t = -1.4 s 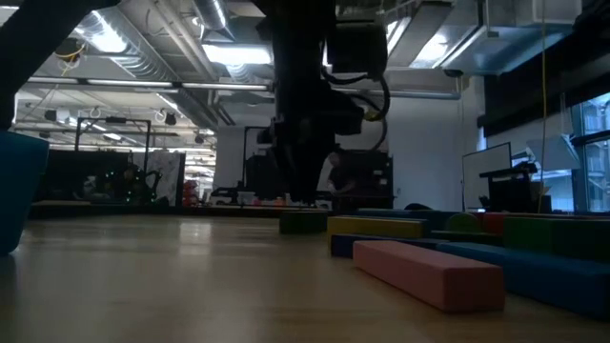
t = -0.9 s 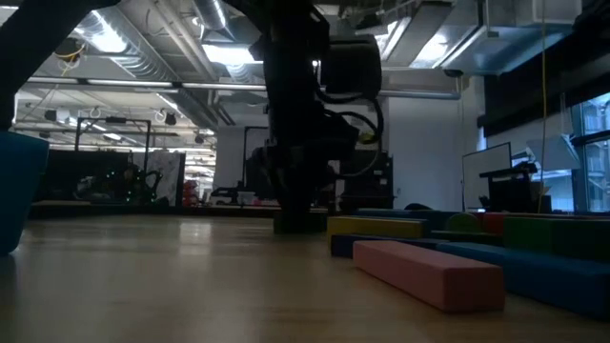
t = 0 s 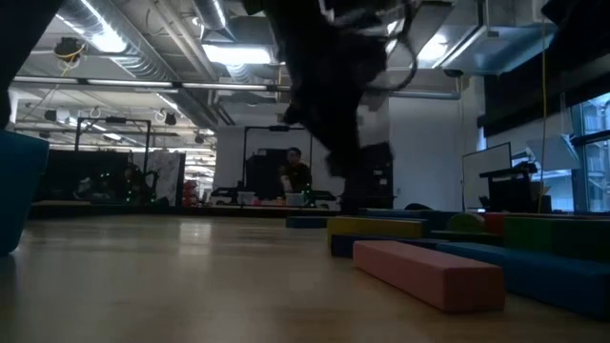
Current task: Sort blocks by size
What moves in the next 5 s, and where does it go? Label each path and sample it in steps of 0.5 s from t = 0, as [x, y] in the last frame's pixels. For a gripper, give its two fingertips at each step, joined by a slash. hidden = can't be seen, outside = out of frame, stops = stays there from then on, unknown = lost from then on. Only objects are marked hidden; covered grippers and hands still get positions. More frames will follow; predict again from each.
robot's left gripper: [352, 166]/[355, 166] [442, 97]/[446, 94] [496, 33]/[503, 27] [501, 26]/[511, 16] [499, 30]/[520, 5] [477, 60]/[496, 38] [413, 119]/[420, 110] [389, 169]/[381, 165] [447, 200]/[417, 212] [435, 275]/[392, 298] [415, 294]/[397, 304]
robot's right gripper: [598, 28]/[564, 47] [544, 17]/[519, 35] outside/[513, 10] outside/[520, 3] outside outside outside outside outside outside outside

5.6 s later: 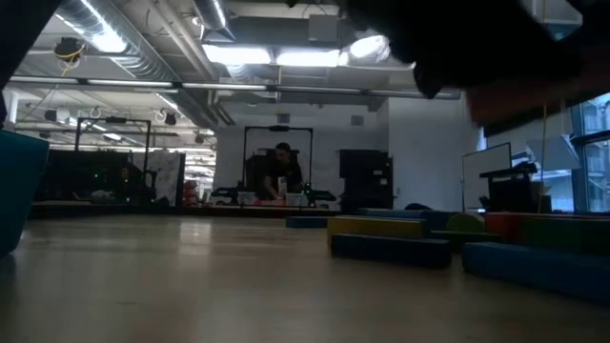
long pink block: [543, 91] [559, 18] [561, 2] [561, 1] [562, 2] hidden hidden hidden hidden hidden hidden
robot's left gripper: [564, 93]/[574, 81] outside outside outside outside outside outside outside outside [502, 106]/[523, 77] [433, 177]/[440, 171]

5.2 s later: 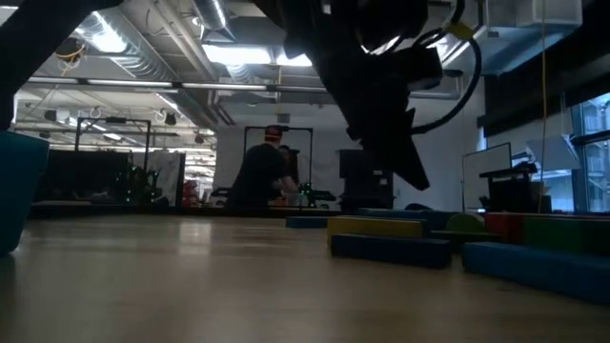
blue block: [387, 217] [385, 218] [380, 219] [348, 177] hidden hidden hidden hidden hidden hidden hidden
robot's left gripper: [420, 188]/[423, 191] [384, 226]/[384, 233] [384, 237]/[384, 241] [367, 193]/[366, 194] [164, 113]/[151, 105] outside outside outside outside outside [35, 13]/outside
robot's right gripper: outside outside outside outside [608, 76]/[574, 91] [541, 128]/[520, 133] [517, 112]/[499, 120] [516, 110]/[498, 119] [562, 169]/[537, 174] outside outside

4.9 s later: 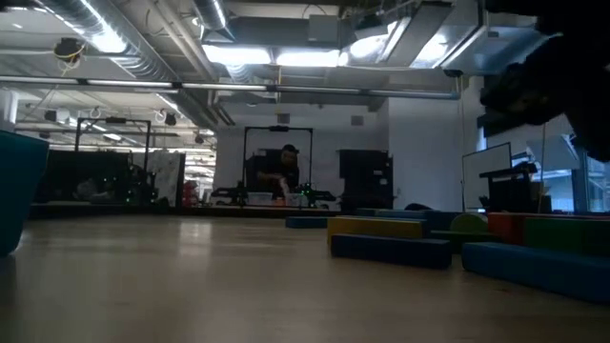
large green block: [570, 238] [558, 238] [557, 238] [560, 237] [546, 204] hidden hidden hidden hidden hidden hidden
robot's left gripper: outside [121, 30]/[101, 18] [141, 36]/[125, 26] [141, 35]/[123, 25] [150, 30]/[128, 18] outside [185, 18]/[176, 19] [190, 22]/[184, 22] [191, 21]/[186, 21] [198, 18]/[194, 15] [199, 25]/[199, 20]
robot's right gripper: outside outside/[588, 227] outside/[581, 187] outside/[575, 237] [608, 269]/[590, 264] outside outside outside outside outside [22, 10]/[54, 40]

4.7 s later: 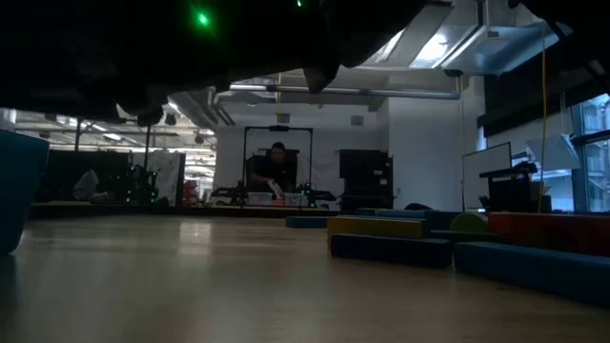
dark blue block: [391, 250] [391, 250] [391, 250] [391, 250] [391, 250] [391, 250] [394, 249] [398, 248] [416, 229] [472, 138] [540, 24]
robot's left gripper: [198, 18]/[194, 16] [207, 26]/[208, 20] [230, 46]/[233, 42] [303, 96]/[308, 89] [365, 125]/[371, 111] [394, 183]/[389, 172] [386, 246]/[380, 254] [392, 259]/[389, 269] [388, 263]/[387, 271] [497, 118]/[508, 107] [577, 10]/outside
robot's right gripper: outside [188, 57]/[187, 74] [404, 22]/[379, 42] [504, 51]/[485, 59] [537, 105]/[520, 109] [525, 95]/[509, 103] [520, 91]/[505, 99] [519, 89]/[503, 98] [534, 84]/[515, 96] [545, 14]/[520, 35] outside/[534, 18]

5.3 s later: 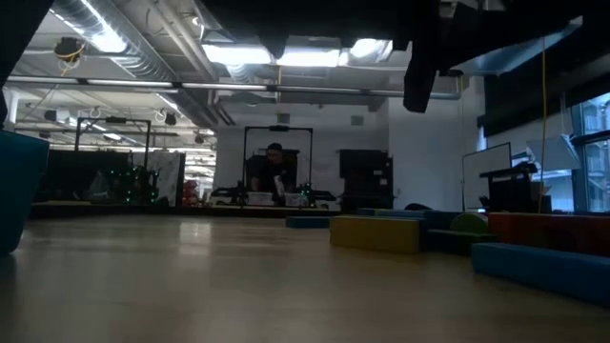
robot's left gripper: [578, 11]/outside outside outside [558, 4]/outside [542, 42]/outside [530, 52]/[553, 7] [525, 75]/[550, 44] [532, 108]/[562, 86] [539, 183]/[572, 175] [508, 216]/[537, 226] [499, 225]/[529, 234]

